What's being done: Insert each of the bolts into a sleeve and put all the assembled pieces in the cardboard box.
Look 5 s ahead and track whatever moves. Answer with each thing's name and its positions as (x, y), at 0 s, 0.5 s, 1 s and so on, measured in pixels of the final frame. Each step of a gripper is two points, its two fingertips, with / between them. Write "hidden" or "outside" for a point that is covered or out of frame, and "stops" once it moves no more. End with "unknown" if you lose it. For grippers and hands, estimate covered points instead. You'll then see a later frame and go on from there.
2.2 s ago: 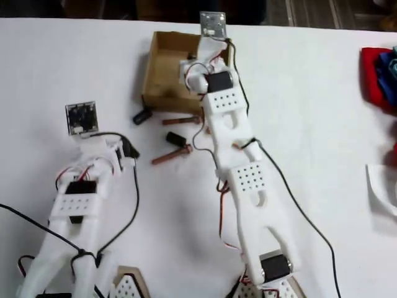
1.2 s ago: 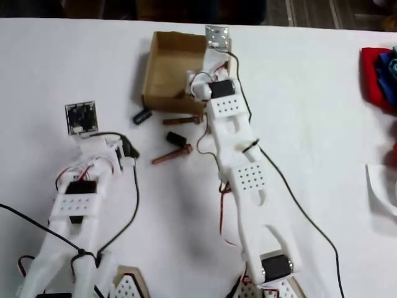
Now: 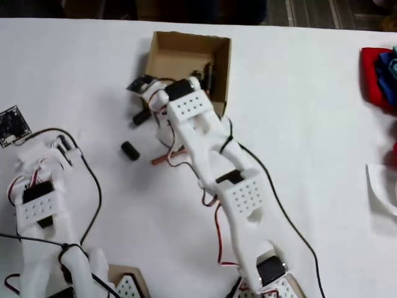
black sleeve: hidden hidden hidden hidden hidden hidden hidden (270, 157) (252, 142) (237, 136) (222, 133)
copper bolt: (172, 155) (172, 155) (174, 158) (175, 161) (175, 161) (175, 161) hidden hidden (208, 88) (210, 87) (213, 86)
left gripper: (56, 140)/(61, 137) (56, 140)/(61, 137) (102, 150)/(110, 152) (148, 159)/(158, 166) (165, 149)/(177, 164) (172, 147)/(184, 164) (179, 150)/(183, 159) (184, 120)/(188, 124) (199, 94)/(206, 98) (204, 89)/(213, 93) (207, 87)/(217, 91)
right gripper: (171, 138)/(182, 127) (172, 143)/(179, 134) (217, 127)/(225, 121) (263, 110)/(272, 108) (280, 178)/(289, 176) (287, 194)/(297, 192) (285, 195)/(294, 193) (269, 168)/(278, 168) (247, 144)/(258, 144) (231, 138)/(242, 137) (216, 135)/(228, 133)

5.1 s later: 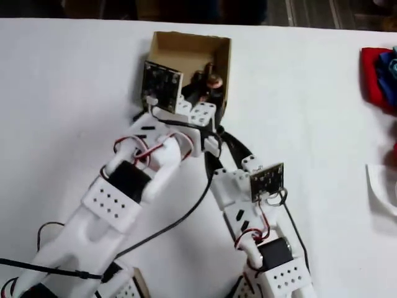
black sleeve: (220, 133) (230, 131) (228, 132) hidden hidden hidden (225, 133) hidden hidden hidden hidden
copper bolt: (213, 86) (221, 90) (228, 97) (225, 110) (225, 117) (226, 124) (221, 113) (209, 74) (197, 59) (188, 74) (185, 79)
left gripper: (208, 87)/(218, 91) (215, 90)/(228, 93) (222, 96)/(235, 100) (212, 105)/(227, 110) (185, 97)/(205, 102) (158, 90)/(184, 94) (137, 96)/(161, 98) (124, 122)/(135, 122) (117, 138)/(120, 136) (117, 138)/(120, 136) (104, 138)/(107, 136)
right gripper: (213, 135)/(225, 132) (224, 131)/(237, 128) (222, 132)/(235, 129) (220, 132)/(233, 129) (219, 131)/(233, 129) (219, 131)/(233, 129) (214, 115)/(228, 114) (204, 76)/(215, 76) (192, 60)/(202, 60) (183, 74)/(193, 73) (175, 85)/(187, 84)

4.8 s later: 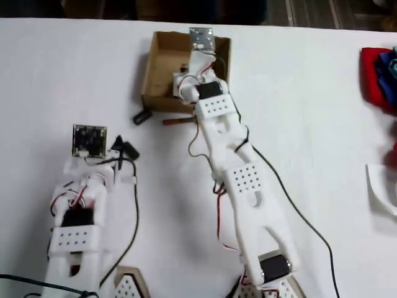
black sleeve: (130, 151) (130, 151) (130, 151) (130, 151) hidden hidden (152, 150) (172, 144) (190, 141) (238, 133) (307, 160)
left gripper: (117, 138)/(120, 136) (84, 138)/(88, 136) (52, 138)/(55, 136) (31, 138)/(34, 136) (29, 137)/(32, 135) (29, 137)/(32, 135) (32, 136)/(35, 134) (37, 134)/(40, 132) (59, 135)/(63, 134) (113, 138)/(120, 139) (167, 139)/(177, 145)
right gripper: (181, 79)/(191, 79) (168, 94)/(180, 92) (155, 109)/(169, 104) (138, 131)/(152, 123) (124, 152)/(136, 143) (128, 154)/(137, 148) (147, 151)/(156, 146) (167, 145)/(176, 140) (185, 141)/(194, 138) (233, 131)/(242, 130) (302, 157)/(312, 159)

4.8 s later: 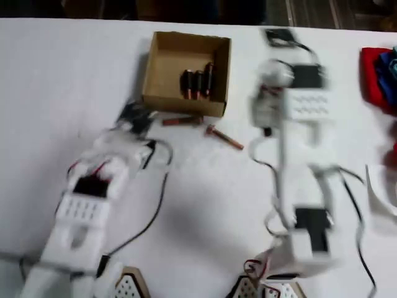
black sleeve: (267, 128) hidden hidden hidden hidden hidden hidden hidden (239, 149) (231, 143) hidden
copper bolt: (225, 137) (225, 137) (225, 137) (225, 138) (211, 133) hidden hidden (128, 119) (127, 111) (160, 98) (187, 91)
left gripper: (146, 139)/(154, 142) (182, 138)/(193, 139) (205, 135)/(216, 126) (211, 135)/(220, 127) (203, 130)/(210, 126) (173, 118)/(180, 117) (141, 106)/(148, 105) (128, 112)/(136, 113) (123, 111)/(134, 113) (154, 99)/(167, 101) (181, 93)/(194, 95)
right gripper: (262, 125)/(272, 125) (313, 174)/(323, 176) (322, 195)/(331, 197) (322, 201)/(331, 203) (322, 202)/(331, 204) (323, 200)/(332, 202) (318, 196)/(328, 198) (291, 188)/(301, 188) (244, 156)/(255, 154) (225, 141)/(237, 138) (216, 135)/(229, 131)

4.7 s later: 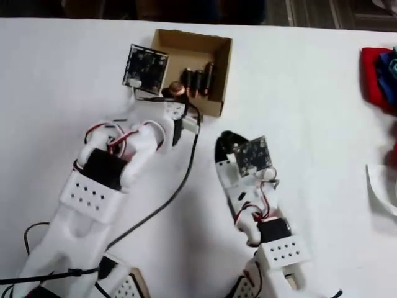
black sleeve: (227, 140) hidden hidden (221, 129) (224, 132) (226, 128) (227, 124) (226, 124) hidden (225, 124) (236, 78)
copper bolt: (177, 92) (193, 91) (207, 90) (207, 94) (213, 105) (213, 103) (216, 101) (225, 110) (226, 123) (225, 125) (236, 76)
left gripper: (171, 94)/(184, 96) (187, 92)/(201, 95) (201, 91)/(214, 94) (201, 94)/(215, 97) (206, 103)/(221, 107) (204, 99)/(220, 103) (203, 93)/(220, 96) (217, 98)/(239, 106) (212, 93)/(270, 104) (172, 70)/(228, 74) (93, 103)/(115, 106)
right gripper: (220, 137)/(233, 133) (213, 133)/(226, 130) (208, 129)/(221, 126) (215, 124)/(228, 121) (216, 123)/(229, 121) (218, 119)/(232, 117) (218, 114)/(233, 111) (218, 114)/(233, 111) (218, 114)/(233, 111) (216, 115)/(232, 112) (229, 70)/(243, 68)

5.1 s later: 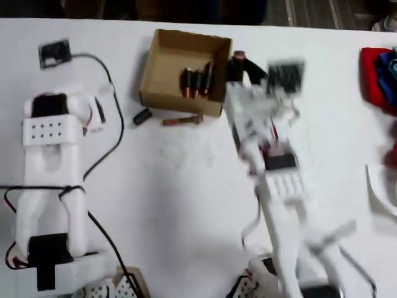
black sleeve: (238, 68) (204, 69) (170, 69) hidden hidden hidden hidden (161, 81) hidden (160, 80) (160, 80)
copper bolt: (238, 66) (204, 68) (171, 70) (171, 75) hidden hidden hidden (161, 81) hidden (160, 81) (160, 81)
left gripper: (77, 109)/(93, 112) (83, 129)/(98, 132) (88, 149)/(102, 151) (88, 149)/(102, 151) (88, 149)/(102, 151) (72, 151)/(86, 152) (51, 155)/(66, 153) (30, 160)/(45, 156) stops
right gripper: (231, 61)/(245, 59) (198, 66)/(210, 64) (166, 70)/(176, 70) (166, 74)/(176, 74) (166, 74)/(180, 73) (156, 91)/(171, 89) (143, 112)/(158, 108) (128, 115)/(144, 118) (137, 109)/(149, 120) (140, 109)/(150, 121) (137, 111)/(147, 121)

